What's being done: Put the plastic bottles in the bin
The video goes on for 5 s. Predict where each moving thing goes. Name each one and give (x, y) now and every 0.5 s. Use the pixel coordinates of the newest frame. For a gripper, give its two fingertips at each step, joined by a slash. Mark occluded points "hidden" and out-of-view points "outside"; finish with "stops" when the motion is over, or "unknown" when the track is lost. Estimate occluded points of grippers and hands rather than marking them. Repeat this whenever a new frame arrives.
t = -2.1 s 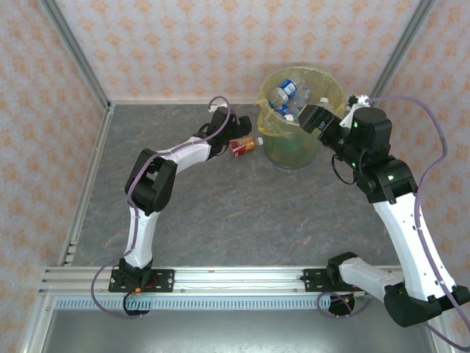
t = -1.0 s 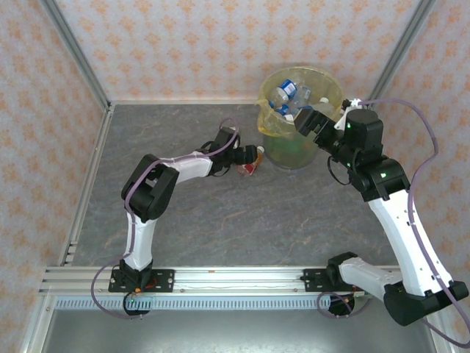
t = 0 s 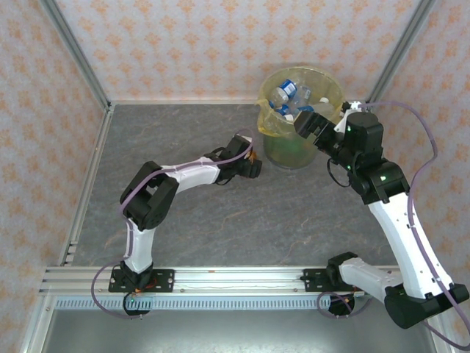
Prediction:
orange drink bottle with red label: (250, 159) (254, 162) (255, 162) (256, 162) (255, 162) (249, 155) (234, 132) (225, 122) (222, 126) (222, 127) (271, 97)
robot's left gripper: (234, 160)/(255, 165) (232, 166)/(253, 172) (235, 167)/(256, 175) (236, 167)/(255, 174) (239, 168)/(252, 173) (232, 165)/(245, 169) (219, 142)/(234, 146) (209, 134)/(225, 139) (207, 137)/(221, 143) (203, 137)/(226, 147) (193, 123)/(223, 132)
robot's right gripper: (300, 117)/(322, 131) (301, 118)/(323, 131) (301, 118)/(323, 131) (301, 118)/(323, 131) (301, 118)/(323, 131) (296, 114)/(317, 127) (275, 103)/(288, 109) (240, 104)/(252, 108) (223, 105)/(233, 108) (226, 104)/(232, 106) (289, 76)/(294, 80)

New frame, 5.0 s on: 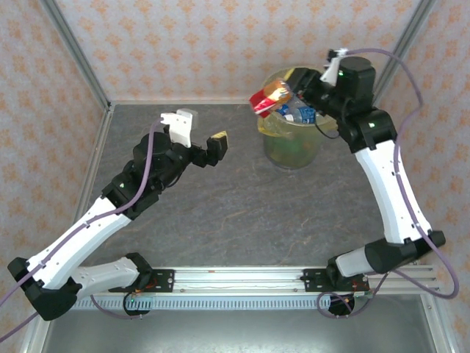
orange drink bottle with red label: (271, 97) (317, 84) (318, 88) (318, 92) (319, 94) hidden hidden (320, 99) stops
robot's left gripper: (193, 123)/(223, 132) (191, 125)/(220, 130) (181, 125)/(211, 127) (183, 122)/(214, 123) (182, 120)/(213, 120) (180, 121)/(210, 120) (179, 121)/(209, 121) (160, 126)/(189, 121) (134, 160)/(163, 152) (117, 185)/(142, 174) (124, 165)/(150, 155)
robot's right gripper: (288, 76)/(293, 81) (340, 67)/(347, 72) (337, 62)/(345, 66) (330, 66)/(339, 69) (319, 77)/(329, 78) (319, 75)/(328, 76) (307, 76)/(335, 77) (311, 75)/(341, 83) (321, 150)/(349, 158) (318, 179)/(344, 186) (319, 158)/(344, 164)

